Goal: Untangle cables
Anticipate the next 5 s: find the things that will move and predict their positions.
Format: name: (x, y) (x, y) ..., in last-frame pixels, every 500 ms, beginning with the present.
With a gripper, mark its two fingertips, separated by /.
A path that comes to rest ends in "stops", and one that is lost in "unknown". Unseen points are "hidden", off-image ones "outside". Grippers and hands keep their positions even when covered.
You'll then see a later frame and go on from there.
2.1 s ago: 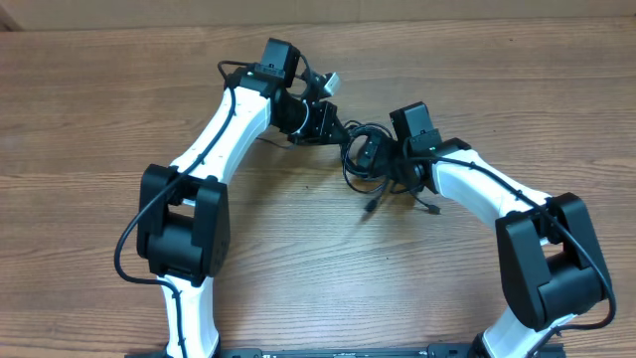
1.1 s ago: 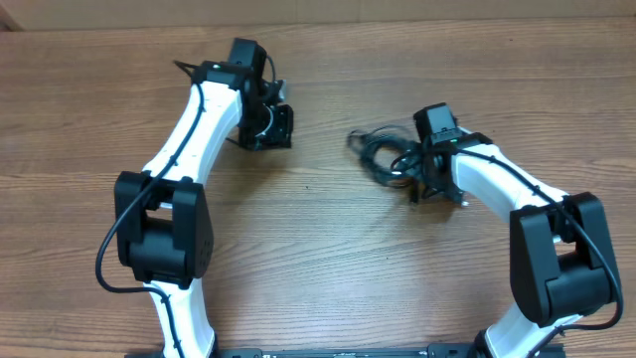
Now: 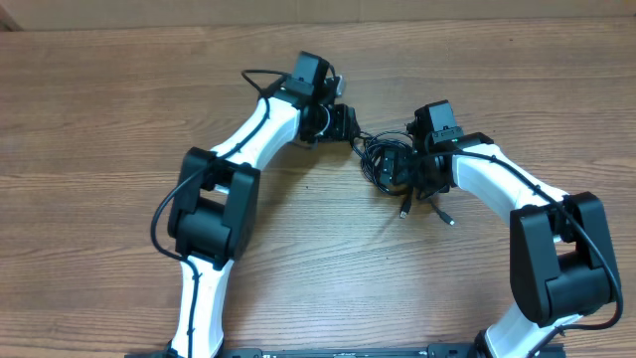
black cable: (391, 167) (391, 167) (389, 168) (388, 169) (388, 169) (386, 169) (384, 170) (380, 171) (377, 174) (374, 175) (349, 181)
black cable: (397, 171) (397, 171) (396, 171) (395, 172) (395, 172) (394, 172) (391, 171) (389, 172) (386, 174) (383, 175) (361, 180)
robot's left gripper: (337, 134)/(359, 131) (352, 138)/(366, 136) (359, 142)/(370, 141) (355, 145)/(364, 144) (356, 144)/(368, 142) (356, 144)/(364, 143) (346, 149)/(351, 148) (348, 155)/(351, 155) (345, 160)/(345, 160) (343, 164)/(343, 164) (305, 181)/(305, 181)
robot's right gripper: (378, 174)/(418, 179) (378, 174)/(418, 179) (378, 173)/(418, 178) (378, 170)/(419, 176) (390, 166)/(431, 176) (391, 167)/(433, 177) (392, 168)/(433, 178) (392, 169)/(433, 179) (385, 167)/(425, 175) (391, 169)/(427, 176) (394, 167)/(430, 176)

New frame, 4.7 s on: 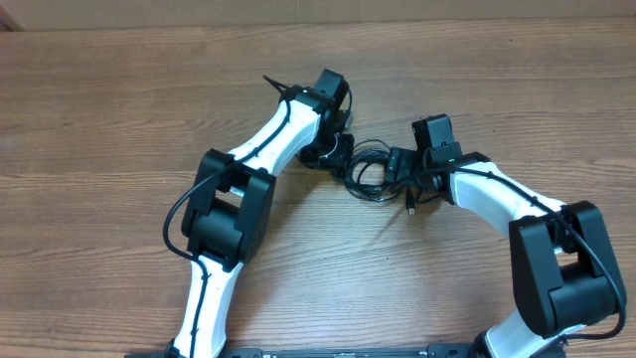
black cable: (374, 174) (333, 186) (348, 183) (364, 180) (360, 178) (344, 176) (331, 174) (341, 175) (356, 178) (363, 175) (367, 163)
black cable: (383, 174) (347, 184) (360, 181) (373, 179) (371, 177) (357, 175) (347, 173) (354, 175) (367, 178) (373, 175) (376, 163)
robot's left gripper: (336, 170)/(336, 170) (297, 178)/(297, 178) (318, 163)/(318, 163) (338, 170)/(338, 170) (294, 177)/(295, 177) (285, 170)/(285, 170) (298, 166)/(298, 166) (310, 163)/(310, 163) (332, 161)/(332, 161) (331, 158)/(331, 158) (339, 134)/(340, 134)
robot's right gripper: (391, 168)/(427, 176) (396, 167)/(435, 177) (362, 185)/(395, 183) (387, 175)/(424, 180) (410, 174)/(448, 185) (416, 175)/(455, 187) (419, 173)/(457, 185) (421, 171)/(462, 186) (377, 175)/(410, 177) (380, 177)/(419, 178) (384, 164)/(424, 171)

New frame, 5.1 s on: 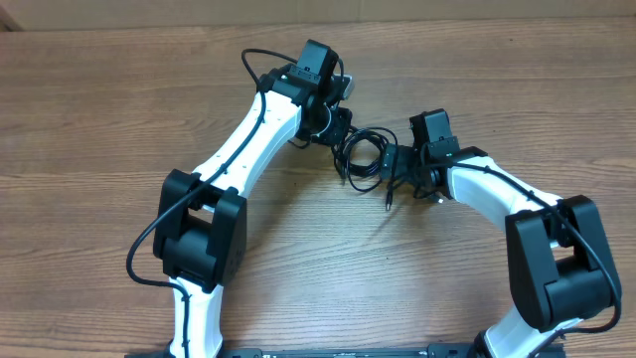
black cable: (368, 160) (378, 164) (384, 155) (390, 144) (395, 134) stops
black cable: (377, 161) (385, 165) (391, 157) (396, 148) (401, 140) stops
robot's left gripper: (339, 136)/(339, 136) (354, 144)/(354, 144) (355, 152)/(355, 152) (341, 137)/(341, 137) (301, 107)/(302, 107) (278, 113)/(278, 113) (256, 126)/(256, 126) (254, 144)/(254, 144) (251, 181)/(251, 181) (237, 181)/(266, 182) (216, 144)/(269, 141)
robot's right gripper: (383, 163)/(423, 169) (380, 158)/(419, 163) (387, 150)/(424, 158) (402, 148)/(439, 161) (417, 147)/(454, 161) stops

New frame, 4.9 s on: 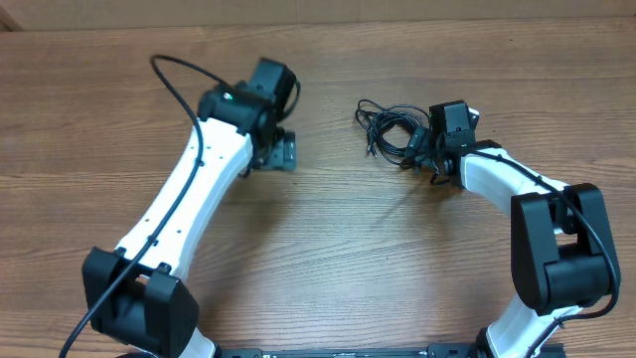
black cable: (395, 134) (401, 142) (400, 154) (400, 154) (400, 154) (397, 154) (393, 153) (390, 153) (384, 154) (378, 155) (371, 157)
black cable: (401, 140) (408, 149) (406, 163) (406, 163) (406, 163) (403, 161) (400, 160) (397, 158) (391, 159) (384, 160) (377, 163)
robot's left gripper: (223, 156)/(275, 156) (214, 129)/(267, 124) (215, 126)/(268, 121) (279, 128)/(294, 128) (359, 116)/(391, 122) (365, 134)/(383, 136) (367, 125)/(385, 128) (359, 128)/(367, 129) (360, 131)/(361, 131) (358, 132)/(358, 132) (352, 129)/(352, 130)
robot's right gripper: (417, 147)/(456, 162) (412, 161)/(453, 174) (404, 157)/(446, 171) (460, 158)/(499, 183) (417, 164)/(451, 184) (412, 149)/(443, 161) (407, 146)/(441, 157) (406, 145)/(439, 155) (393, 153)/(424, 158) (401, 154)/(434, 162) (388, 158)/(424, 159)

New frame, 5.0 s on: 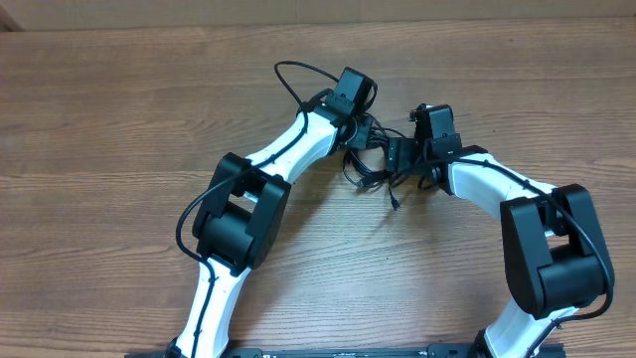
black cable: (371, 157) (373, 155) (355, 148) (334, 142) (305, 132) (281, 117) (275, 117) (293, 145) (293, 136) (299, 137) (301, 142)
robot's left gripper: (352, 129)/(352, 130) (349, 128)/(350, 128) (336, 123)/(336, 123) (266, 133)/(266, 133) (233, 118)/(233, 118) (202, 76)/(202, 76) (194, 76)/(194, 76) (210, 124)/(228, 121) (228, 86)/(274, 76) (253, 89)/(297, 84) (280, 106)/(312, 104)
robot's right gripper: (388, 158)/(424, 159) (395, 155)/(427, 160) (395, 154)/(427, 160) (395, 154)/(427, 161) (395, 154)/(427, 161) (395, 154)/(428, 161) (399, 151)/(434, 163) (405, 155)/(441, 168) (402, 155)/(442, 168) (407, 175)/(449, 187) (408, 187)/(450, 200)

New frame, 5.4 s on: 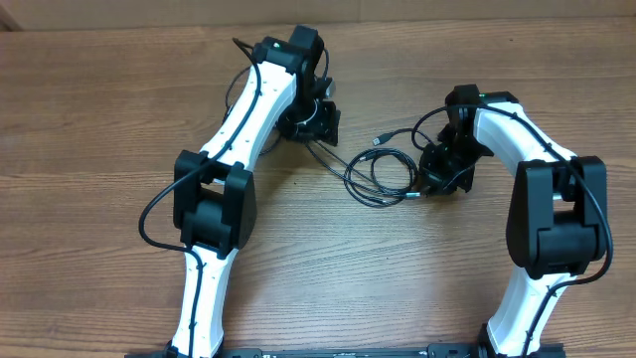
robot's left gripper: (308, 140)/(335, 141) (298, 161)/(328, 160) (307, 160)/(331, 159) (308, 160)/(332, 159) (308, 161)/(331, 160) (304, 161)/(336, 160) (307, 163)/(320, 163) (297, 162)/(331, 162) (296, 155)/(337, 155) (288, 121)/(334, 123) (242, 117)/(289, 112)
robot's right gripper: (419, 191)/(426, 194) (393, 177)/(412, 184) (368, 166)/(387, 170) (373, 173)/(374, 174) (397, 129)/(397, 129) (384, 143)/(399, 151) (371, 154)/(380, 156) (370, 162)/(380, 164) (382, 169)/(395, 171) (372, 160)/(387, 162) (378, 165)/(378, 165)

